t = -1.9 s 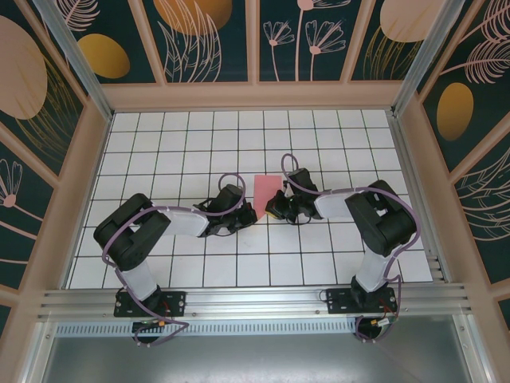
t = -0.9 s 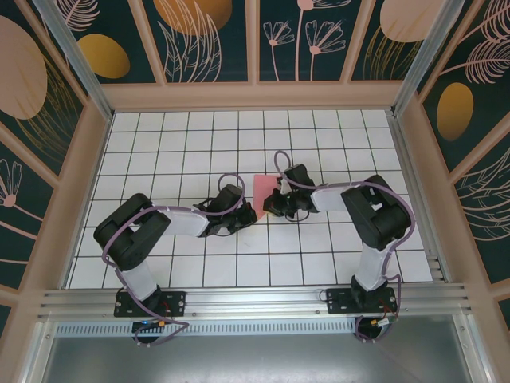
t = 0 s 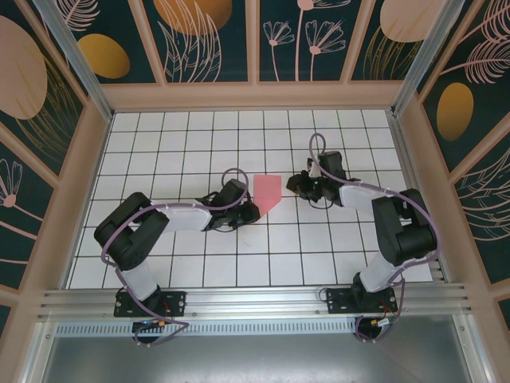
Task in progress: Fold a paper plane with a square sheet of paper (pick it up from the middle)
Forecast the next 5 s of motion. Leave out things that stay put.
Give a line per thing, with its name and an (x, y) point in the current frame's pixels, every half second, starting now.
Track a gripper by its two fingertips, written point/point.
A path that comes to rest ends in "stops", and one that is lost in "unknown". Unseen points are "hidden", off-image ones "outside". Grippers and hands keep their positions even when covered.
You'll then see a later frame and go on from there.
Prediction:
robot's left gripper: (254, 216)/(257, 215) (258, 200)/(260, 200) (255, 203)/(256, 203) (255, 203)/(256, 203) (255, 203)/(256, 203) (255, 203)/(257, 203) (255, 203)/(257, 203) (256, 205)/(258, 204) (256, 206)/(258, 205) (252, 204)/(256, 202) (240, 194)/(255, 193)
robot's right gripper: (286, 186)/(289, 188) (281, 197)/(286, 201) (278, 198)/(283, 202) (275, 196)/(280, 201) (279, 195)/(284, 199) (278, 194)/(282, 198) (279, 195)/(284, 199) (275, 194)/(280, 198) (271, 193)/(275, 196) (269, 198)/(269, 198) (271, 186)/(272, 186)

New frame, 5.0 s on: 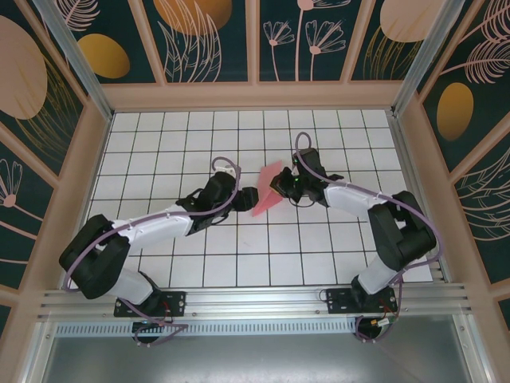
folded pink paper: (269, 188) (270, 191) (271, 196) (272, 197) (273, 198) (275, 202) (275, 205) (274, 205) (274, 205) stops
robot's left gripper: (240, 194)/(255, 193) (247, 194)/(260, 200) (253, 199)/(264, 207) (258, 202)/(266, 209) (262, 204)/(265, 207) (265, 207)/(265, 208) (266, 212)/(267, 212) (266, 214)/(266, 214) (266, 213)/(267, 213) (266, 213)/(272, 214) (262, 206)/(268, 206)
robot's right gripper: (271, 186)/(272, 186) (272, 190)/(272, 190) (273, 194)/(273, 195) (273, 199)/(273, 199) (271, 194)/(275, 201) (281, 184)/(291, 194) (277, 200)/(284, 205) (271, 202)/(278, 206) (272, 203)/(279, 208) (271, 201)/(280, 207) (269, 199)/(279, 207)

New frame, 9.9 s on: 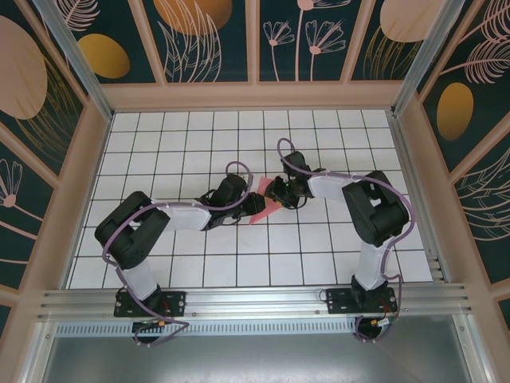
robot's right gripper: (269, 200)/(277, 204) (269, 200)/(277, 204) (269, 200)/(277, 204) (269, 200)/(276, 204) (269, 200)/(276, 204) (268, 199)/(276, 203) (270, 188)/(279, 192) (267, 202)/(268, 202) (264, 203)/(265, 203) stops

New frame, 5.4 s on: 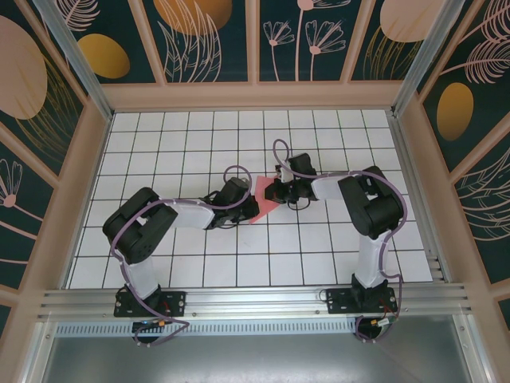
robot's left gripper: (256, 209)/(256, 209) (255, 196)/(258, 195) (259, 201)/(261, 200) (258, 204)/(258, 204) (257, 205)/(258, 205) (257, 206)/(257, 206) (257, 207)/(257, 207) (257, 207)/(257, 207) (257, 207)/(257, 207) (257, 207)/(258, 207) (258, 207)/(262, 206)
robot's right gripper: (264, 196)/(265, 197) (264, 196)/(265, 197) (264, 196)/(264, 197) (264, 195)/(265, 196) (263, 196)/(264, 196) (274, 177)/(275, 177) (271, 179)/(272, 179) (263, 185)/(263, 185) (277, 169)/(277, 169) (261, 188)/(261, 188) (262, 192)/(263, 192)

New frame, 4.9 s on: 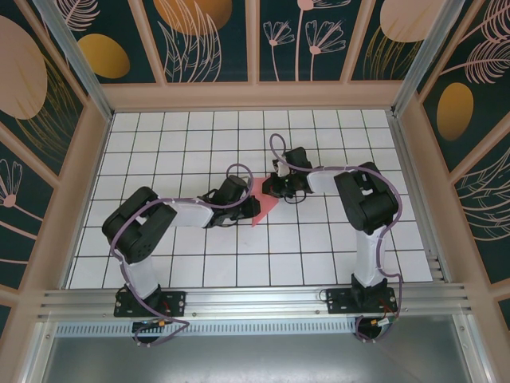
folded pink paper: (263, 197) (263, 197) (263, 197) (263, 197) (263, 197) (263, 197) (263, 197) (263, 197) (263, 197) (265, 197) (274, 197)
robot's left gripper: (257, 208)/(259, 208) (262, 209)/(267, 208) (259, 214)/(262, 213) (258, 216)/(259, 215) (256, 222)/(256, 222) (253, 227)/(254, 227) (263, 204)/(263, 204) (261, 207)/(262, 207) (257, 222)/(257, 222) (255, 218)/(256, 218) (260, 211)/(261, 211)
robot's right gripper: (262, 191)/(263, 192) (262, 191)/(263, 192) (262, 192)/(263, 192) (262, 192)/(263, 192) (262, 192)/(263, 192) (262, 192)/(263, 192) (262, 192)/(263, 192) (262, 192)/(263, 192) (262, 192)/(263, 192) (263, 192)/(264, 192) (276, 191)/(277, 191)

